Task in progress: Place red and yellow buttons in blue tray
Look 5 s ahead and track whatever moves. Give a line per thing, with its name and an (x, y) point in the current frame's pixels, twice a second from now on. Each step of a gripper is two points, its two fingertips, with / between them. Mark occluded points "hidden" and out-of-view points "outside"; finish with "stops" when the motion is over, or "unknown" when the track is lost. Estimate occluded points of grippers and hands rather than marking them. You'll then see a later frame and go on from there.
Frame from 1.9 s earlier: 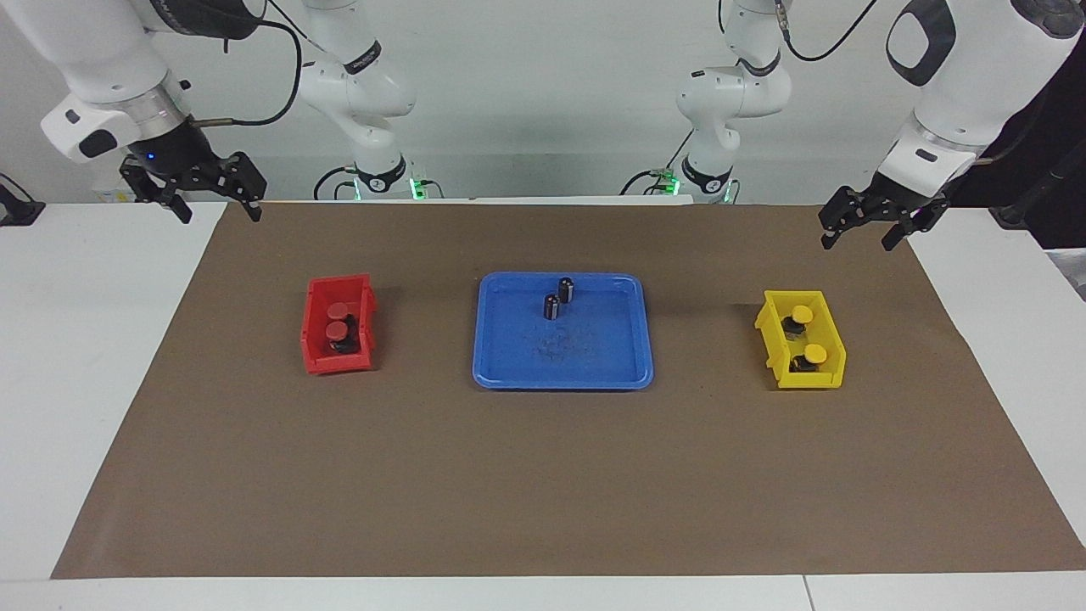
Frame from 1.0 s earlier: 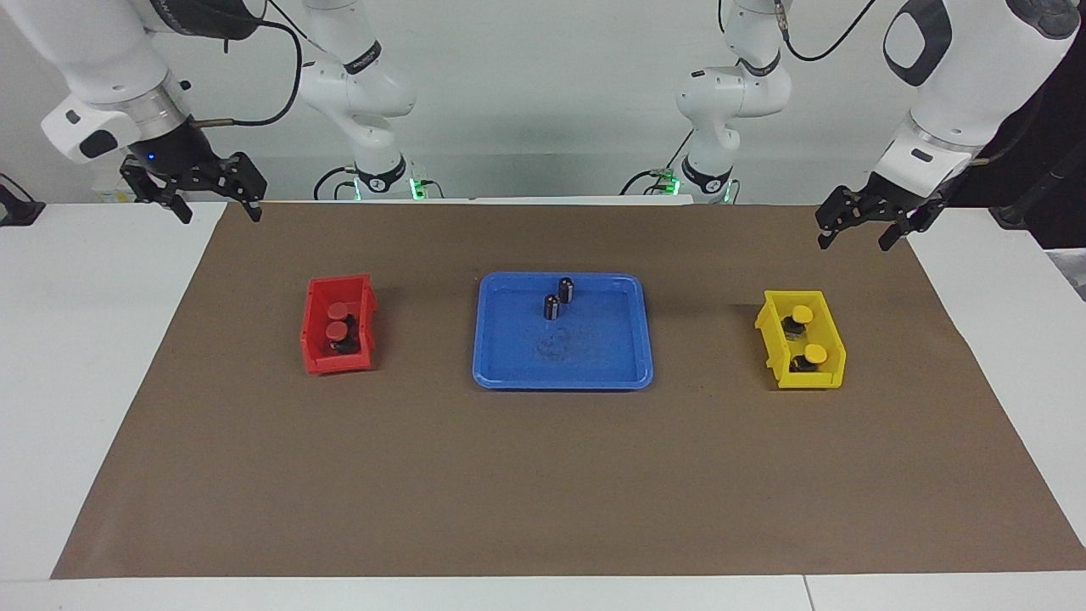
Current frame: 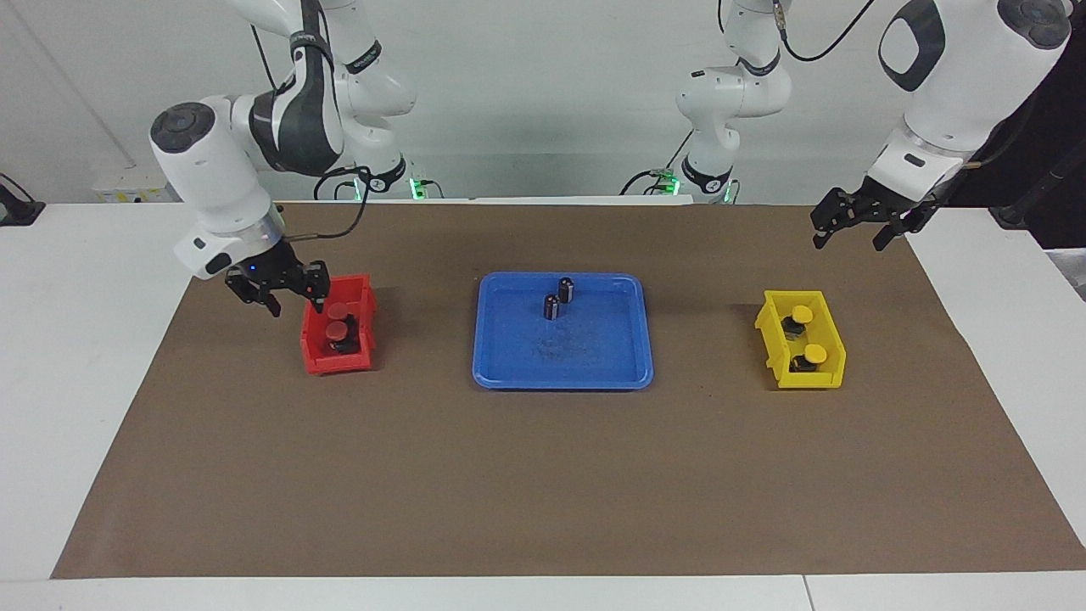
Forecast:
red push button: (341, 336) (341, 336) (341, 336) (341, 336) (369, 331) (452, 329) (520, 333) (546, 335) stops
yellow push button: (809, 360) (809, 360) (809, 360) (809, 360) (809, 360) (809, 360) (809, 360) (809, 360) (814, 358) (787, 336) (682, 323)
robot's left gripper: (821, 245)/(877, 246) (821, 244)/(876, 244) (821, 246)/(875, 247) (824, 249)/(878, 249) (819, 287)/(866, 287) (802, 351)/(834, 350) (800, 354)/(832, 353) (803, 356)/(835, 354) (804, 361)/(824, 360) (812, 323)/(834, 321) (629, 324)/(650, 325)
robot's right gripper: (282, 318)/(322, 316) (308, 340)/(342, 338) (313, 337)/(345, 335) (330, 338)/(351, 337) (319, 327)/(342, 325) (474, 323)/(496, 324) (531, 333)/(551, 335) (531, 335)/(556, 338) (423, 336)/(465, 340) (318, 300)/(359, 297) (308, 313)/(344, 309)

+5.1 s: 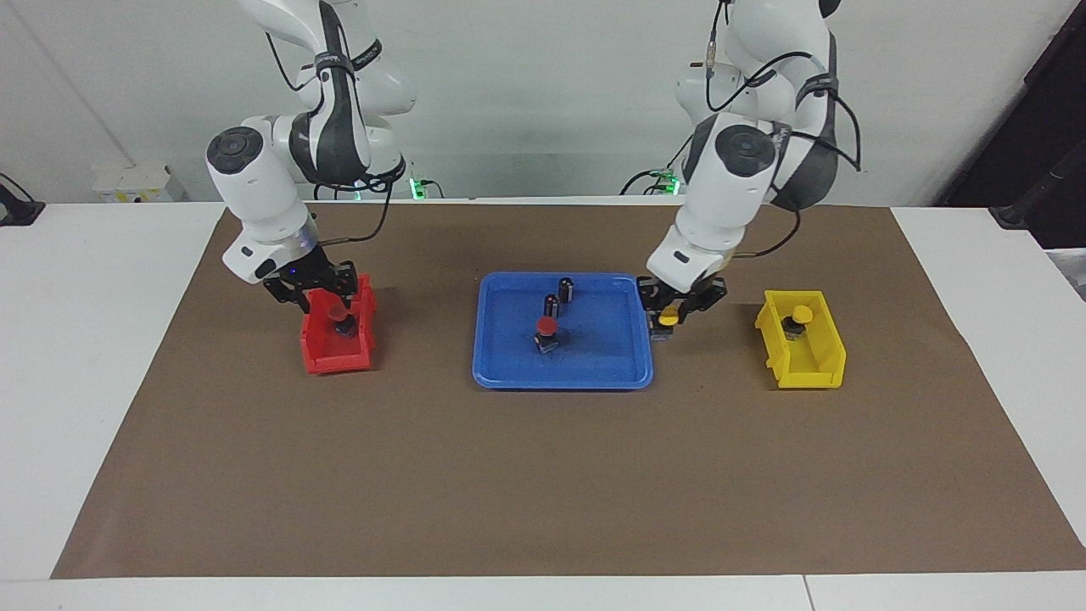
red push button: (341, 319) (341, 319) (341, 319) (335, 311) (478, 321) (497, 337) (505, 338) stops
yellow push button: (665, 322) (589, 341) stops
yellow push button: (798, 321) (798, 321) (798, 321) (798, 321) (798, 321) (798, 321) (798, 321) (798, 321) (791, 315) (711, 324) (628, 339)
robot's left gripper: (617, 326)/(639, 327) (578, 341)/(598, 341) (587, 319)/(635, 316) (762, 292)/(817, 295) (808, 317)/(856, 320) (797, 327)/(834, 329) (787, 322)/(823, 324) (794, 321)/(819, 322) (813, 315)/(834, 315) (679, 318)/(700, 316) (618, 342)/(638, 341)
robot's right gripper: (309, 314)/(344, 310) (320, 319)/(349, 315) (328, 320)/(350, 318) (321, 310)/(343, 307) (465, 318)/(487, 319) (487, 339)/(507, 340) (458, 334)/(503, 338) (309, 273)/(367, 281) (200, 226)/(262, 230) stops

